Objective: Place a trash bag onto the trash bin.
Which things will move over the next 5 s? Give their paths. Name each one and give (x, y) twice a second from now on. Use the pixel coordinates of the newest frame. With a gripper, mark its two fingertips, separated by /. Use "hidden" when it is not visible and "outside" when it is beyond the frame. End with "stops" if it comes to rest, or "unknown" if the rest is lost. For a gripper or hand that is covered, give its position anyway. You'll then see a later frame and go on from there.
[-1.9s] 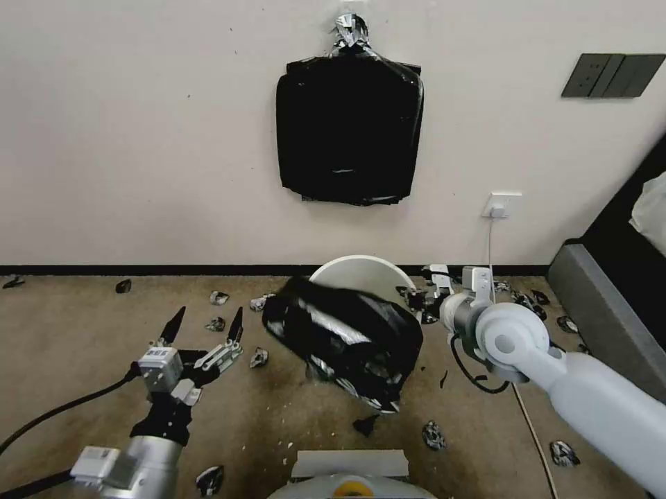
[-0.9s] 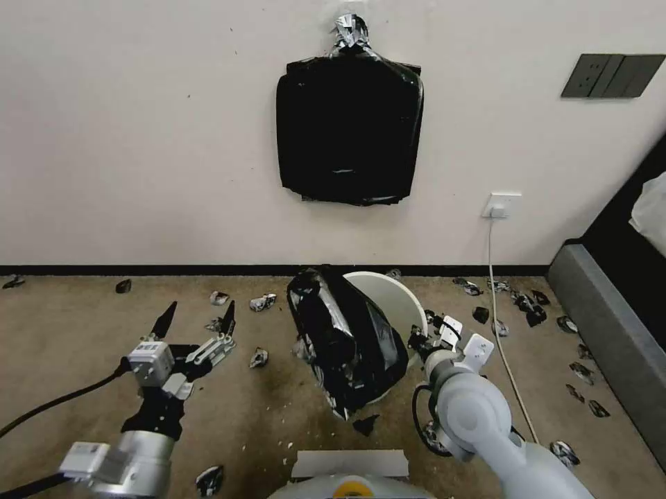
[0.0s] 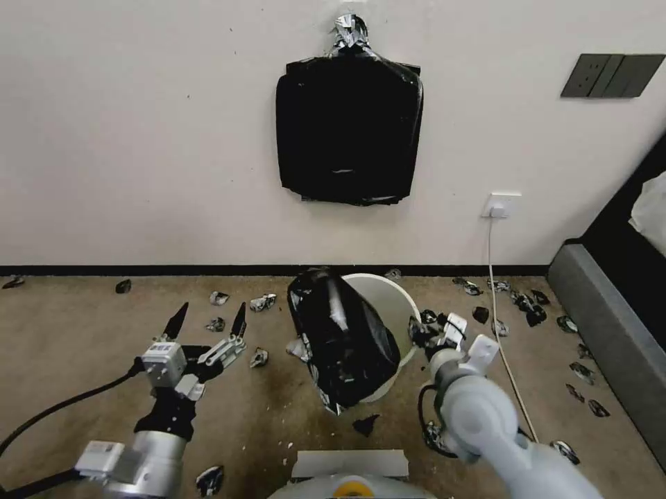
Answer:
black trash bag: (341, 338) (341, 339) (341, 339) (342, 339) (342, 338) (342, 334) (345, 333) (348, 334) (349, 334) (349, 334) (348, 293)
white trash bin: (356, 338) (356, 338) (356, 338) (356, 338) (356, 338) (356, 338) (358, 337) (361, 336) (364, 336) (366, 337) (362, 317)
robot's left gripper: (190, 308)/(245, 308) (192, 314)/(247, 313) (192, 318)/(247, 317) (201, 319)/(257, 318) (215, 324)/(270, 323) (258, 322)/(305, 318) (286, 322)/(329, 320) (313, 316)/(353, 316) (320, 323)/(339, 323) (322, 329)/(324, 329) (312, 305)/(314, 305)
robot's right gripper: (429, 326)/(412, 316) (438, 256)/(396, 251) (359, 273)/(318, 291) (356, 286)/(329, 302) (354, 293)/(349, 296) (338, 290)/(338, 290) (362, 291)/(362, 292) (380, 294)/(380, 294) (382, 293)/(382, 293) (381, 294)/(380, 294) (384, 245)/(384, 245)

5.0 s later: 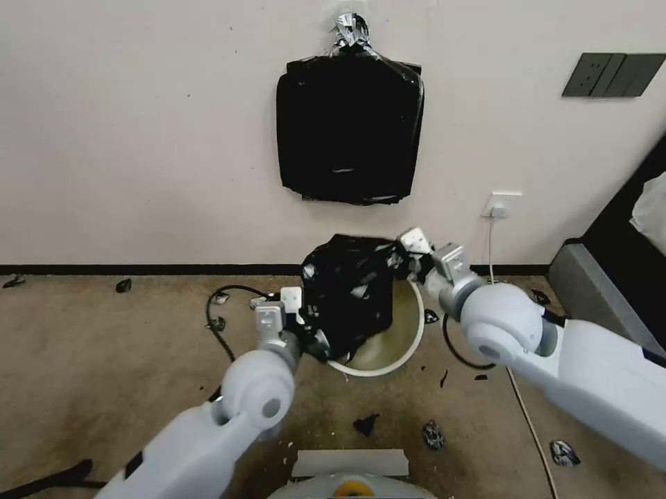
black trash bag: (348, 293) (354, 276) (350, 278) (322, 270) (322, 277) (320, 281) (315, 280) (318, 288) (322, 289) (322, 294) (322, 301)
white trash bin: (362, 317) (359, 315) (352, 311) (324, 295) (323, 301) (319, 303) (311, 300) (313, 311) (315, 310) (316, 304) (318, 298)
robot's left gripper: (312, 305)/(314, 305) (305, 280)/(307, 281) (307, 264)/(309, 265) (268, 264)/(270, 264) (271, 285)/(273, 285) (263, 288)/(265, 288) (257, 286)/(259, 285) (261, 288)/(263, 288) stops
robot's right gripper: (384, 245)/(384, 245) (414, 238)/(413, 238) (423, 277)/(423, 277) (385, 301)/(384, 301) (394, 267)/(380, 275) (429, 255)/(392, 266) (431, 237)/(389, 262) (363, 272)/(339, 313) (354, 292)/(348, 304) (339, 336)/(339, 337) (339, 387)/(339, 387)

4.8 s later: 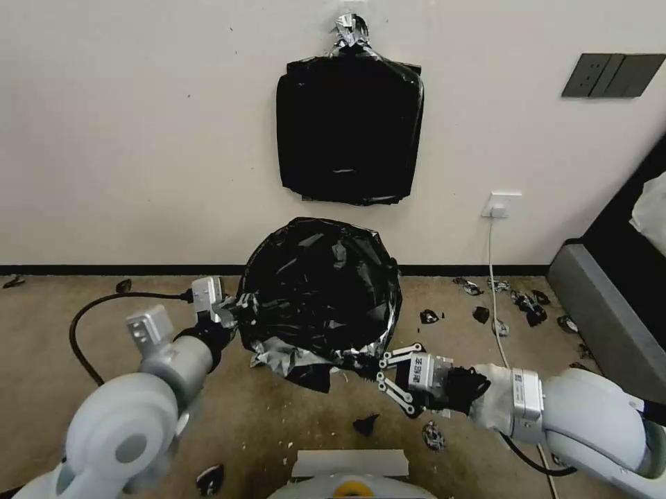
black trash bag: (321, 299) (325, 304) (322, 304) (318, 301) (303, 291) (304, 294) (330, 308) (336, 321) (330, 322) (333, 324) (337, 325)
white trash bin: (316, 296) (321, 301) (318, 305) (315, 303) (300, 292) (303, 295) (329, 309) (336, 322) (330, 324) (331, 326) (334, 329)
robot's left gripper: (261, 287)/(263, 287) (263, 295)/(265, 294) (264, 313)/(266, 312) (258, 305)/(260, 305) (248, 298)/(250, 297) (245, 293)/(247, 292) (278, 294)/(280, 294) (282, 303)/(284, 303) (274, 307)/(276, 306) stops
robot's right gripper: (345, 362)/(344, 362) (345, 375)/(345, 376) (367, 360)/(367, 360) (368, 358)/(364, 373) (382, 345)/(365, 391) (385, 323)/(363, 349) (376, 321)/(375, 322) (351, 319)/(351, 319) (312, 314)/(312, 314) (316, 315)/(316, 315) (323, 314)/(323, 314)

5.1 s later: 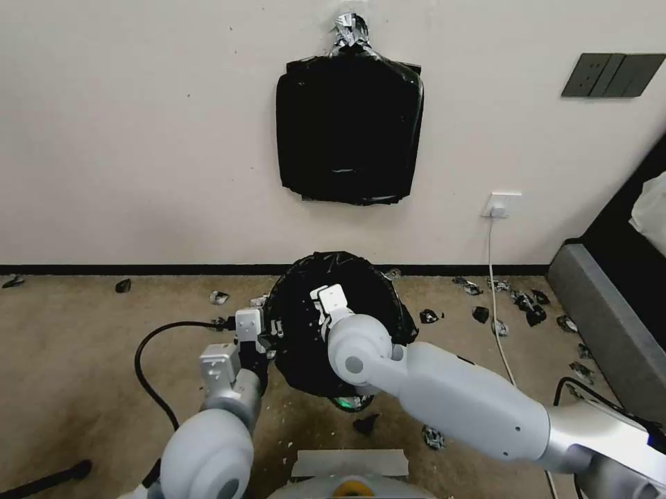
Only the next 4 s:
black trash bag: (338, 325) (338, 329) (339, 330) (339, 345) (339, 357) stops
white trash bin: (335, 330) (333, 332) (334, 332) (337, 347) (339, 359) stops
robot's left gripper: (277, 309)/(279, 309) (277, 311)/(279, 311) (278, 313)/(280, 313) (281, 337)/(283, 336) (285, 359)/(287, 358) (283, 355)/(299, 348) (237, 295)/(283, 293) (179, 286)/(237, 286) (162, 319)/(224, 315)
robot's right gripper: (323, 314)/(322, 314) (313, 319)/(313, 319) (318, 320)/(318, 320) (325, 325)/(310, 334) (363, 330)/(326, 352) (376, 324)/(336, 347) (399, 274)/(358, 294) (468, 287)/(419, 294) (511, 309)/(455, 308)

